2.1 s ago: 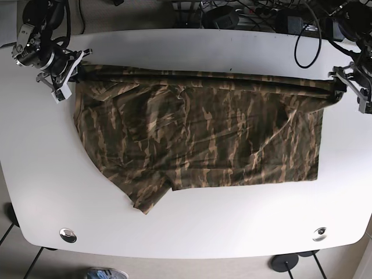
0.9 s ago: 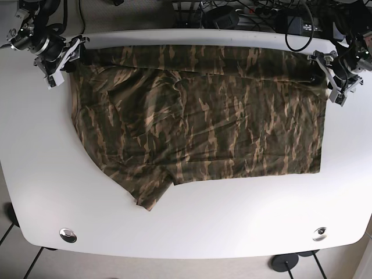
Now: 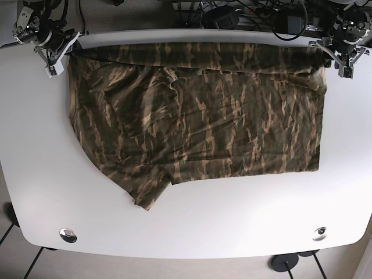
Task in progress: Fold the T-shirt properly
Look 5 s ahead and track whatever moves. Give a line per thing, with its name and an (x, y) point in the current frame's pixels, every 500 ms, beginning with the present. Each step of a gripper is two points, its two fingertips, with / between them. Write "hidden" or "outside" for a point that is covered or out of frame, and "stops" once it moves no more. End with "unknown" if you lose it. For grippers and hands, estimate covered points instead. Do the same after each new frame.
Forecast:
camouflage T-shirt: (194, 115) (192, 110) (189, 102) (189, 102) (189, 102) (189, 108) (189, 112) stops
robot's left gripper: (337, 71)/(329, 70) (337, 57)/(330, 56) (353, 76)/(338, 72) (327, 97)/(314, 92) (296, 117)/(295, 116) (294, 145)/(292, 144) (313, 140)/(302, 135) (313, 134)/(302, 130) (313, 134)/(302, 130) (312, 133)/(301, 129) (324, 150)/(312, 147)
robot's right gripper: (78, 53)/(76, 54) (78, 41)/(77, 41) (68, 59)/(43, 64) (116, 111)/(91, 123) (107, 134)/(104, 135) (105, 130)/(102, 130) (128, 114)/(114, 121) (128, 115)/(127, 116) (113, 125)/(112, 126) (106, 163)/(90, 165) (101, 157)/(89, 157)

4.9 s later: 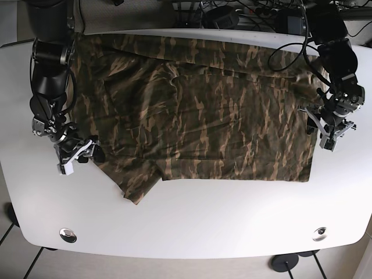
camouflage T-shirt: (190, 112) (192, 112) (192, 112) (189, 109) (186, 106) (183, 92) (179, 80) (179, 83) (183, 91) (183, 98) (183, 98)
robot's left gripper: (322, 141)/(311, 137) (339, 177)/(321, 181) (313, 171)/(295, 175) (303, 171)/(303, 171) (309, 180)/(308, 180) (323, 147)/(322, 147) (327, 118)/(321, 117) (319, 136)/(299, 129) (317, 100)/(314, 100) stops
robot's right gripper: (102, 159)/(87, 159) (104, 155)/(103, 155) (105, 155)/(104, 155) (106, 156)/(104, 156) (83, 161)/(82, 161) (73, 117)/(71, 117) (86, 75)/(83, 76) (99, 86)/(78, 90) (92, 96)/(89, 97) (96, 140)/(73, 143) (129, 149)/(113, 152)

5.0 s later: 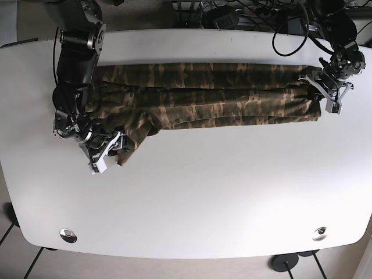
camouflage T-shirt: (183, 98) (184, 97) (185, 97) (186, 96) (186, 98) (186, 99) (184, 100) (172, 101) (157, 102) stops
robot's left gripper: (317, 101)/(314, 100) (317, 101)/(314, 100) (317, 101)/(315, 101) (317, 101)/(314, 101) (317, 101)/(314, 101) (342, 114)/(322, 113) (314, 98)/(306, 99) (261, 107)/(260, 106) (214, 111)/(212, 110) (195, 123)/(177, 114) (235, 129)/(230, 126)
robot's right gripper: (129, 149)/(113, 152) (104, 147)/(103, 147) (82, 97)/(80, 97) (85, 96)/(66, 98) (98, 94)/(90, 94) (99, 96)/(91, 96) (99, 96)/(91, 96) stops

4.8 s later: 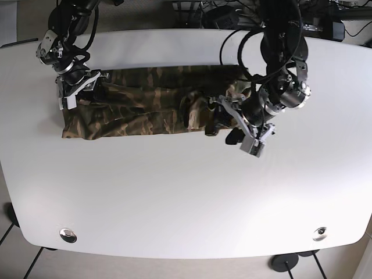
camouflage T-shirt: (156, 102) (156, 102) (156, 101) (158, 101) (159, 102) (159, 102) (159, 101) (162, 100) (159, 104) (182, 110) (187, 113)
robot's left gripper: (224, 147)/(205, 138) (210, 107)/(207, 104) (216, 116)/(212, 112) (178, 82)/(176, 78) (228, 124)/(225, 121) (232, 119)/(229, 117) (250, 96)/(247, 94) (251, 95)/(248, 93) (238, 96)/(234, 94) (224, 102)/(221, 100) (225, 103)/(222, 101)
robot's right gripper: (101, 97)/(93, 97) (102, 97)/(93, 97) (102, 97)/(94, 97) (104, 98)/(96, 97) (105, 98)/(97, 98) (101, 109)/(92, 109) (59, 114)/(45, 104) (92, 108)/(85, 104) (91, 110)/(89, 111) (179, 109)/(176, 110) (207, 112)/(205, 114)

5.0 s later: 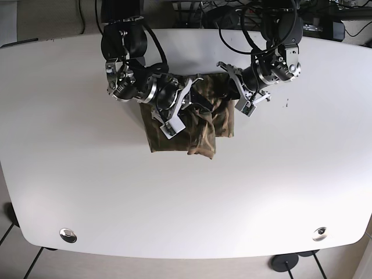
camouflage T-shirt: (187, 113) (187, 112) (189, 112) (188, 114) (188, 117) (185, 126) (184, 139) (199, 138) (249, 139) (317, 121) (357, 110)
robot's left gripper: (225, 103)/(222, 101) (245, 124)/(242, 122) (327, 118)/(323, 117) (255, 109)/(251, 106) (225, 91)/(222, 88) (225, 142)/(222, 139) (220, 204)/(210, 196) (204, 160)/(183, 149) (289, 153)/(271, 145) outside/(361, 121) (344, 159)/(328, 145)
robot's right gripper: (207, 112)/(205, 114) (226, 103)/(204, 121) (220, 93)/(199, 109) (197, 122)/(187, 130) (154, 152)/(151, 153) (142, 137)/(139, 138) (168, 108)/(166, 109) (163, 117)/(160, 119) (160, 123)/(157, 124) (160, 120)/(157, 121) (149, 125)/(146, 126)

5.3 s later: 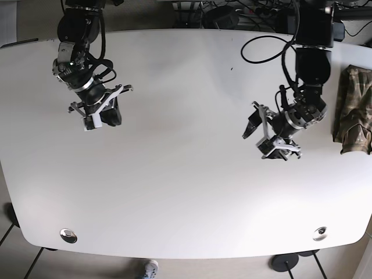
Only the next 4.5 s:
mauve T-shirt: hidden hidden (178, 163) (178, 163) (178, 163) (176, 153) (146, 119) (137, 110) stops
robot's left gripper: (267, 160)/(251, 143) (233, 121)/(213, 112) (256, 34)/(233, 27) (274, 82)/(252, 78) (282, 116)/(252, 112) (282, 115)/(252, 110) (279, 110)/(250, 105) (308, 107)/(279, 106) (320, 103)/(293, 104) (320, 103)/(293, 104)
robot's right gripper: (119, 124)/(116, 125) (96, 104)/(93, 105) (100, 46)/(97, 47) (100, 91)/(97, 91) (145, 149)/(124, 158) (154, 150)/(151, 151) (116, 92)/(108, 94) (190, 90)/(173, 110) (194, 104)/(182, 124) (189, 114)/(188, 115)

